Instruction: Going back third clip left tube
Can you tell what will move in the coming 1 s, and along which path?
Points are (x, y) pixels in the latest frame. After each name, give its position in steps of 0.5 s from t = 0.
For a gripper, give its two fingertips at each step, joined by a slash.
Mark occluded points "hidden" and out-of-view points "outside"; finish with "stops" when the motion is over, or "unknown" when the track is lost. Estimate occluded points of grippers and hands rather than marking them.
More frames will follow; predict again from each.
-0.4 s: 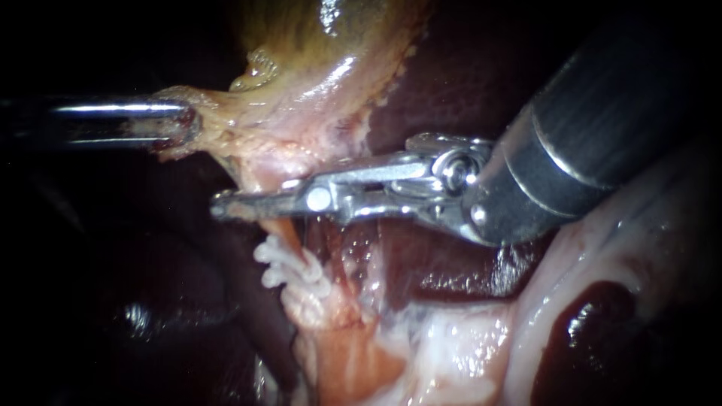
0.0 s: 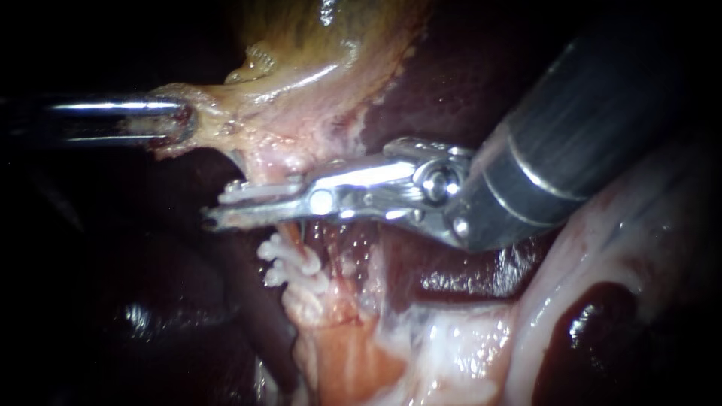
right gripper: (211, 210)/(206, 223) (244, 176)/(241, 222) (373, 190)/(370, 256)

